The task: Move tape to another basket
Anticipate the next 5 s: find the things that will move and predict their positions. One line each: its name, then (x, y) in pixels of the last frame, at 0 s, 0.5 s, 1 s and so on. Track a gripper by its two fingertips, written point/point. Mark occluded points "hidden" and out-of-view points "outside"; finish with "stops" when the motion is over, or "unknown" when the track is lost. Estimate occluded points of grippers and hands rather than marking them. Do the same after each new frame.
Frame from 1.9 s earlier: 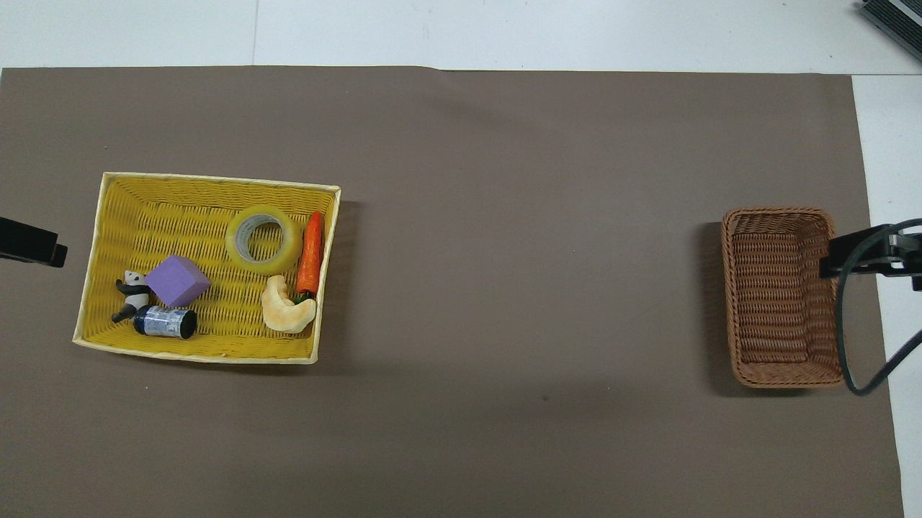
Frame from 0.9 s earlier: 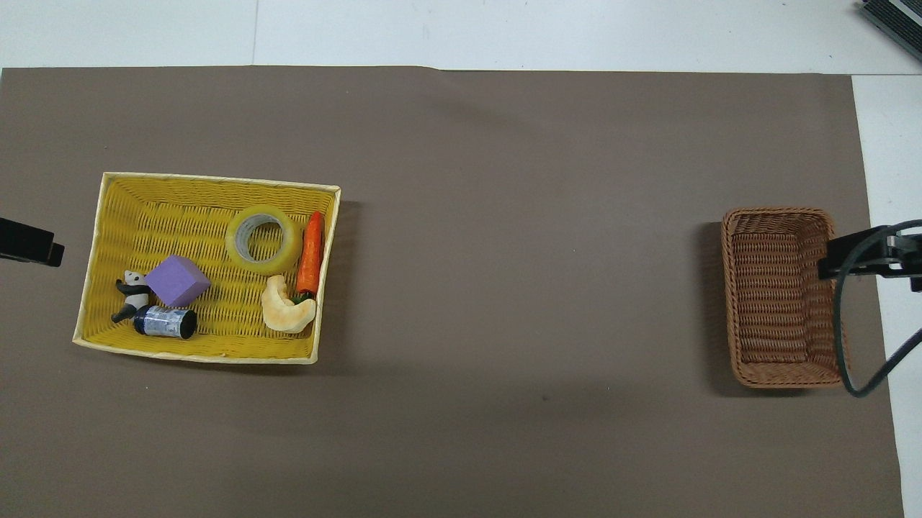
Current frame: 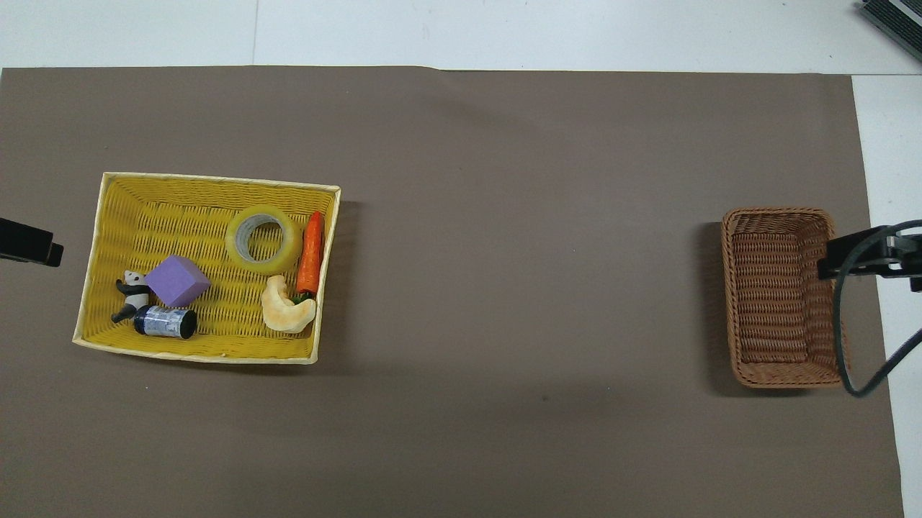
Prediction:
yellow tape roll: (264, 239) (264, 239) (264, 239) (264, 239) (264, 239) (264, 239) (264, 239) (264, 239) (260, 238) (215, 217) (190, 235)
robot's left gripper: (51, 254)/outside (64, 256)/outside (122, 251)/(47, 244) (164, 245)/(97, 242) (222, 239)/(165, 240) (237, 229)/(183, 232) (244, 237)/(205, 241) (246, 240)/(231, 242) (224, 233)/(212, 234) (184, 222)/(169, 224) (163, 245)/(146, 247)
robot's right gripper: (911, 281)/(825, 270) (904, 288)/(817, 278) (903, 289)/(816, 278) (906, 272)/(820, 261) (902, 270)/(817, 259) (825, 283)/(739, 268) (848, 277)/(762, 258) (843, 279)/(761, 259) (824, 278)/(744, 259) (762, 286)/(694, 262) (681, 267)/(622, 241)

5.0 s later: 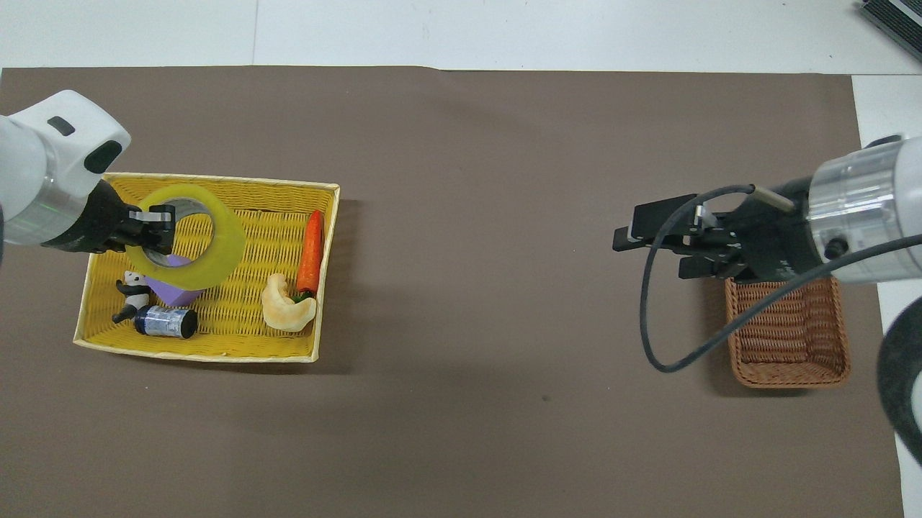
yellow tape roll: (187, 237) (248, 246) (318, 263) (377, 277) (392, 275) (394, 273) (400, 270) (411, 252) (516, 216) (664, 212) (759, 257)
robot's left gripper: (169, 246)/(152, 248) (251, 260)/(233, 263) (325, 283)/(309, 286) (371, 291)/(355, 294) (373, 284)/(357, 287) (375, 285)/(359, 288) (381, 277)/(352, 284) (361, 249)/(295, 271) (282, 222)/(219, 251) (175, 216)/(105, 242) (59, 255)/outside
robot's right gripper: (668, 267)/(609, 241) (539, 262)/(479, 226) (454, 268)/(392, 233) (443, 276)/(379, 243) (450, 280)/(387, 247) (438, 275)/(394, 253) (426, 275)/(403, 262) (424, 264)/(424, 264) (535, 225)/(535, 225) (694, 219)/(694, 219) (794, 275)/(794, 275)

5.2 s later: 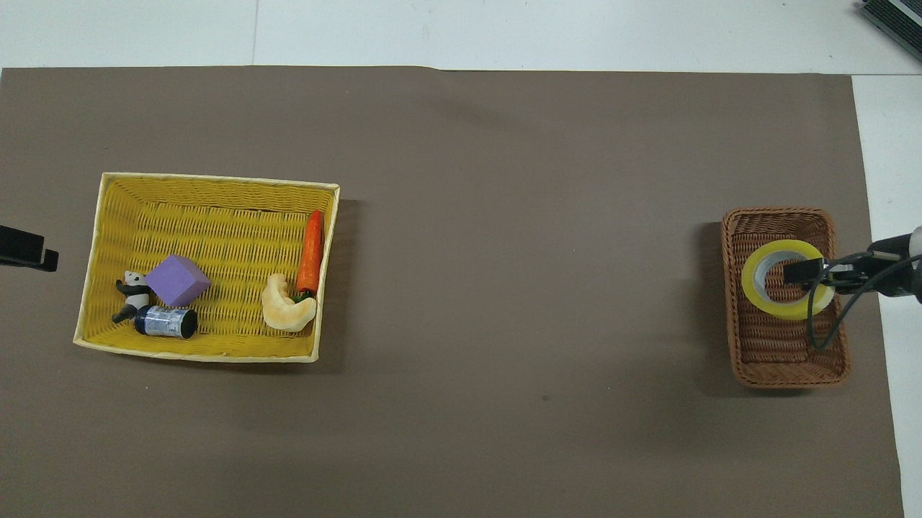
yellow tape roll: (788, 279) (777, 296) (779, 298) (782, 299) (790, 300) (798, 298) (798, 298) hidden (798, 298) stops
robot's left gripper: (36, 266)/outside (9, 272)/outside stops
robot's right gripper: (792, 291)/(792, 291) (782, 299)/(782, 299) (786, 303)/(786, 302) (802, 302)/(776, 301) (834, 258)/(787, 257) (815, 234)/(757, 233) (752, 268)/(685, 258) (745, 271)/(668, 259) (877, 278)/(782, 264) outside/(833, 278) outside/(839, 280)

